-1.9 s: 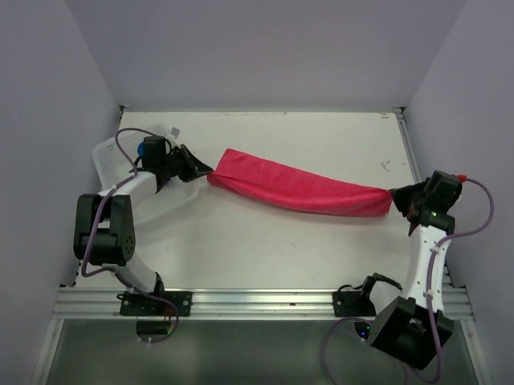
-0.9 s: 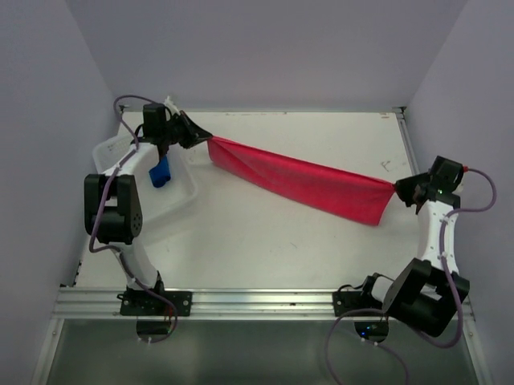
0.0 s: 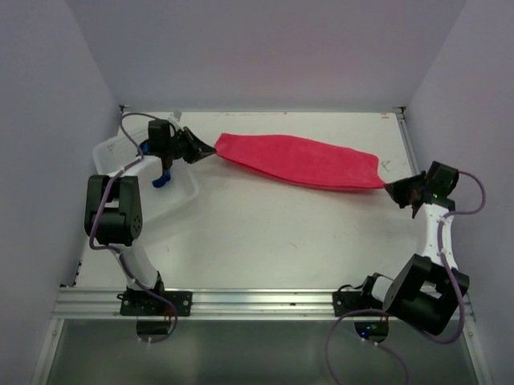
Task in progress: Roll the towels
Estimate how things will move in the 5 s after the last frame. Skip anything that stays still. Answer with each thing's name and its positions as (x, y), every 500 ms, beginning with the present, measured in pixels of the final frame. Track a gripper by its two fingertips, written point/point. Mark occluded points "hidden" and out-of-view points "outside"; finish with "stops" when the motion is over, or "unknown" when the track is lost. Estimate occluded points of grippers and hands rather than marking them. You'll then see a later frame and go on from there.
red towel: (296, 162) (300, 175) (299, 174) (298, 172) (297, 170) stops
robot's left gripper: (215, 150)/(215, 150) (214, 162)/(214, 162) (216, 146)/(216, 146) (219, 142)/(219, 142) (220, 143)/(220, 143) (220, 138)/(220, 138) (221, 137)/(221, 137) (222, 138)/(222, 138) (220, 141)/(224, 139) (218, 141)/(224, 136) (216, 141)/(223, 137)
robot's right gripper: (387, 186)/(387, 186) (379, 211)/(379, 211) (383, 208)/(383, 208) (386, 196)/(386, 196) (387, 185)/(387, 185) (386, 177)/(386, 177) (386, 175)/(386, 175) (384, 176)/(384, 176) (381, 176)/(382, 179) (384, 166)/(386, 176) (385, 174)/(388, 183)

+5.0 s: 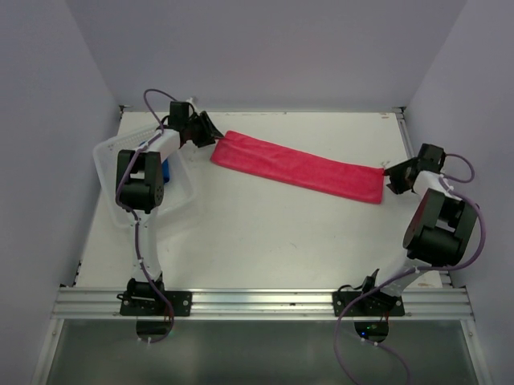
red towel: (295, 167) (295, 167) (295, 167) (295, 167) (295, 167) (302, 171) (312, 175) (313, 175) (302, 170) (292, 166) (291, 165)
robot's left gripper: (216, 141)/(223, 137) (218, 131)/(227, 128) (221, 134)/(231, 131) (205, 129)/(228, 126) (199, 146)/(224, 146) (199, 150)/(225, 152) (205, 152)/(230, 155) (208, 152)/(233, 156) (209, 153)/(235, 157) (212, 155)/(237, 159) (213, 156)/(237, 160)
robot's right gripper: (384, 175)/(388, 184) (375, 181)/(380, 189) (382, 182)/(390, 191) (375, 186)/(384, 194) (377, 188)/(384, 193) (382, 192)/(382, 192) (406, 200)/(406, 200) (381, 160)/(381, 160) (319, 125)/(319, 125) (292, 135)/(292, 135) (284, 129)/(284, 129)

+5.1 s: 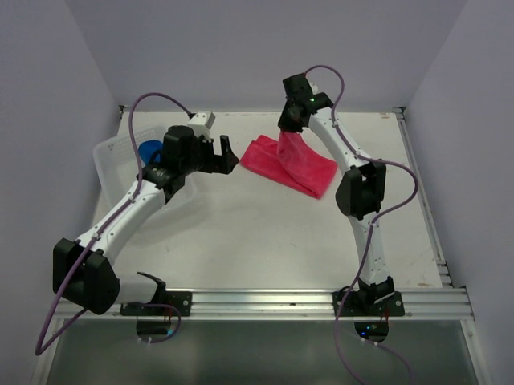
red towel: (291, 164) (288, 164) (285, 162) (284, 163) (283, 164) (283, 164) (283, 164) (283, 164) (283, 164) (280, 169) (273, 185)
robot's left gripper: (213, 156)/(237, 160) (213, 156)/(238, 160) (213, 156)/(238, 160) (215, 157)/(239, 161) (215, 158)/(239, 162) (217, 159)/(241, 163) (230, 157)/(253, 158) (252, 154)/(271, 154) (258, 154)/(276, 155) (254, 163)/(272, 162) (241, 185)/(260, 183)
robot's right gripper: (283, 129)/(283, 129) (276, 127)/(276, 127) (268, 125)/(268, 125) (263, 129)/(263, 129) (250, 130)/(259, 136) (311, 145)/(318, 150) (313, 178)/(321, 184) (310, 180)/(319, 188) (308, 184)/(315, 190) (307, 184)/(314, 190) (305, 197)/(312, 201)

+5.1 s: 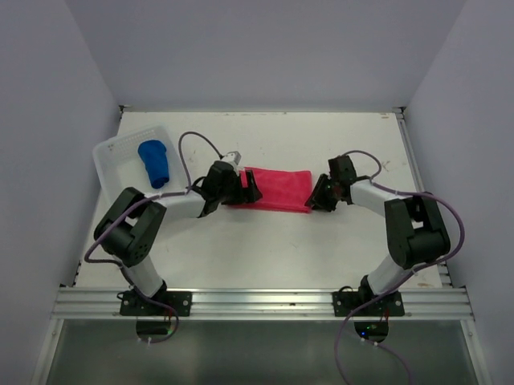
red towel: (271, 189) (268, 208) (267, 213) stops
robot's left gripper: (241, 197)/(261, 196) (235, 222)/(259, 220) (256, 176)/(281, 177) (278, 179)/(298, 182) (287, 180)/(307, 183) (293, 181)/(311, 184) (306, 193)/(318, 195) (308, 202)/(317, 203) (307, 201)/(313, 202) (310, 201)/(314, 202) (313, 202)/(313, 202)
robot's right gripper: (307, 204)/(313, 208) (310, 227)/(319, 230) (313, 220)/(321, 222) (311, 232)/(318, 236) (308, 229)/(316, 234) (309, 231)/(313, 233) (310, 232)/(311, 232) (309, 231)/(310, 231) (313, 231)/(314, 232) stops

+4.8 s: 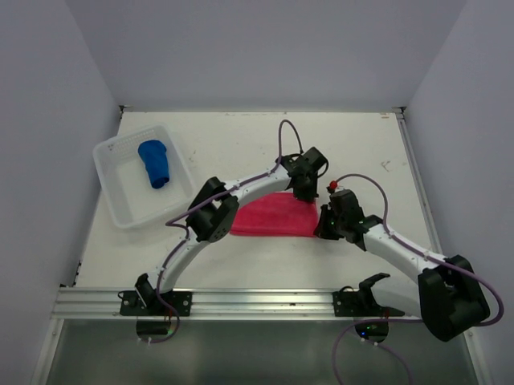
robot's left gripper: (312, 201)/(312, 201) (311, 195)/(311, 195) (311, 195)/(311, 195) (308, 194)/(309, 194) (304, 194)/(304, 194) (302, 194)/(302, 194) (300, 194)/(300, 194) (300, 194)/(300, 194) (300, 194)/(300, 194) (300, 194)/(300, 194) (300, 191)/(303, 191)
robot's right gripper: (315, 233)/(316, 233) (317, 229)/(318, 229) (319, 227)/(320, 227) (313, 228)/(314, 227) (306, 227)/(307, 227) (301, 227)/(303, 227) (298, 222)/(304, 223) (305, 218)/(316, 221) (302, 220)/(313, 224) (303, 223)/(306, 224) (304, 223)/(306, 224)

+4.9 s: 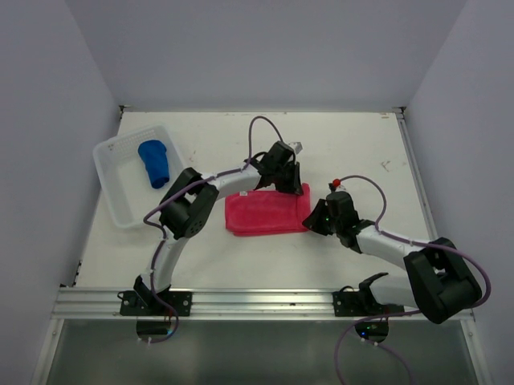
robot's left gripper: (300, 192)/(302, 192) (301, 183)/(306, 183) (303, 184)/(309, 183) (302, 192)/(308, 192) (303, 192)/(310, 193) (303, 194)/(306, 195) (305, 194)/(305, 194) (303, 194)/(303, 194) (303, 192)/(303, 192) (302, 193)/(302, 193) (298, 196)/(298, 196)

